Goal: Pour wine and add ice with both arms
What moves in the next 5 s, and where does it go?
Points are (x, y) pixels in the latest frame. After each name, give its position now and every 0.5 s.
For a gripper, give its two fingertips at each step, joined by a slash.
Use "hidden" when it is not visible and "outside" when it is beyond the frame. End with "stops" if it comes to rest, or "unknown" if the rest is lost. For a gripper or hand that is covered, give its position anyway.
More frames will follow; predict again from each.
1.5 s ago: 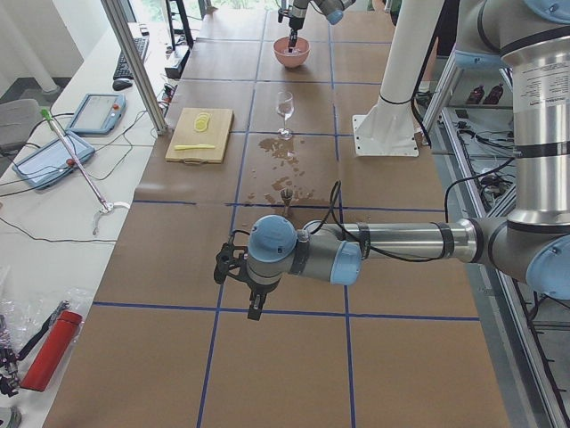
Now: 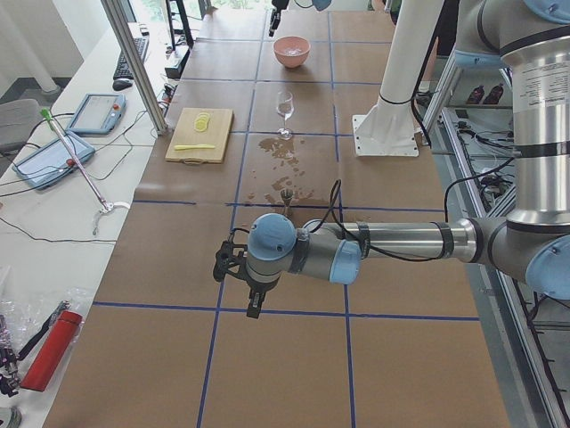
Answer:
clear ice cube: (271, 37) (276, 52) (281, 67) (283, 78) (283, 86) (285, 92) (287, 105) (288, 128) (290, 151) (291, 157) (291, 155)
robot's right gripper: (271, 38)/(271, 36) (267, 50)/(267, 48) (276, 67)/(276, 65) (288, 82)/(288, 79) (283, 88)/(283, 85) (284, 92)/(284, 89) (285, 94)/(285, 89) (286, 94)/(286, 82) (271, 74)/(271, 62) (258, 35)/(254, 24) (271, 13)/(266, 3)

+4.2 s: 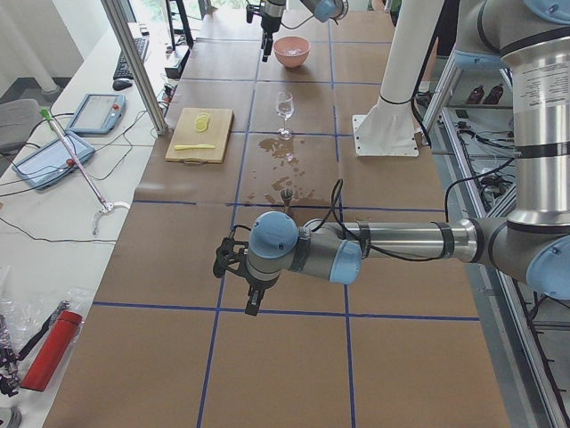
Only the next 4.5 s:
robot's right gripper: (265, 61)/(264, 50) (259, 26)/(254, 15) (278, 11)/(273, 1) (294, 16)/(291, 7) (293, 17)/(291, 9) (294, 18)/(293, 9) (300, 15)/(298, 6) stops

